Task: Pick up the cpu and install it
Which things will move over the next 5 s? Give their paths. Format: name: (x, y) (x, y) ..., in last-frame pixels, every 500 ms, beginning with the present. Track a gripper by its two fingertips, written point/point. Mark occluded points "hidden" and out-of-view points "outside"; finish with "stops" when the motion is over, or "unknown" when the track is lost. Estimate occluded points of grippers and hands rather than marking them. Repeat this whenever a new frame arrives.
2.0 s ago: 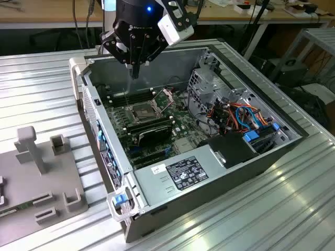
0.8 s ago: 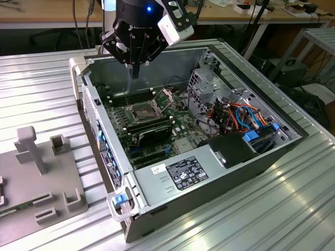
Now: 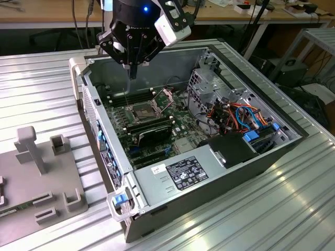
gripper: (132, 76)/(131, 76) (131, 76)/(131, 76) (131, 76)/(131, 76) (127, 77)/(127, 77) (125, 78)/(124, 78) (124, 78)/(123, 78) (122, 78)/(122, 78) (122, 78)/(122, 78) (121, 78)/(121, 78) (119, 78)/(119, 78) (117, 79)/(116, 79)

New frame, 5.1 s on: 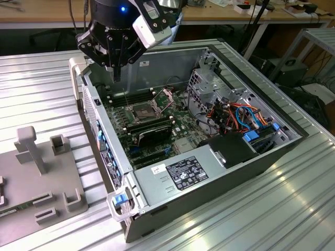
gripper: (116, 79)/(116, 79) (112, 80)/(112, 80) (108, 80)/(107, 80) (103, 81)/(103, 81) (97, 82)/(97, 82) (91, 83)/(91, 83) (86, 84)/(86, 84) (81, 85)/(81, 85) (76, 86)/(75, 86) stops

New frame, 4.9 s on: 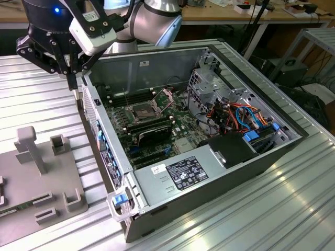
gripper: (73, 86)/(73, 86) (73, 86)/(72, 86) (72, 87)/(72, 87) (72, 87)/(71, 87) (72, 87)/(71, 87) (71, 87)/(71, 87) (70, 87)/(70, 87) (70, 87)/(70, 87) (65, 88)/(65, 88) (61, 89)/(61, 89) (58, 89)/(57, 90)

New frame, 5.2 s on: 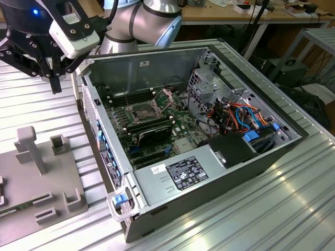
gripper: (57, 90)/(56, 90) (53, 90)/(53, 90) (46, 91)/(46, 91) (42, 93)/(42, 93) (39, 95)/(39, 95) (37, 99)/(37, 99) (36, 102)/(35, 103) (34, 106)/(33, 106) (32, 110)/(31, 110) (28, 114)/(28, 114) (21, 116)/(21, 116)

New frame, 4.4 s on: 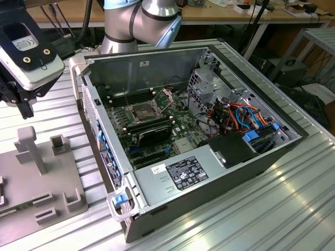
gripper: (29, 114)/(29, 114) (24, 116)/(23, 116) (14, 118)/(14, 118) (7, 120)/(7, 120) (4, 120)/(3, 120) (4, 120)/(3, 120) (4, 121)/(3, 121) (5, 122)/(4, 122) stops

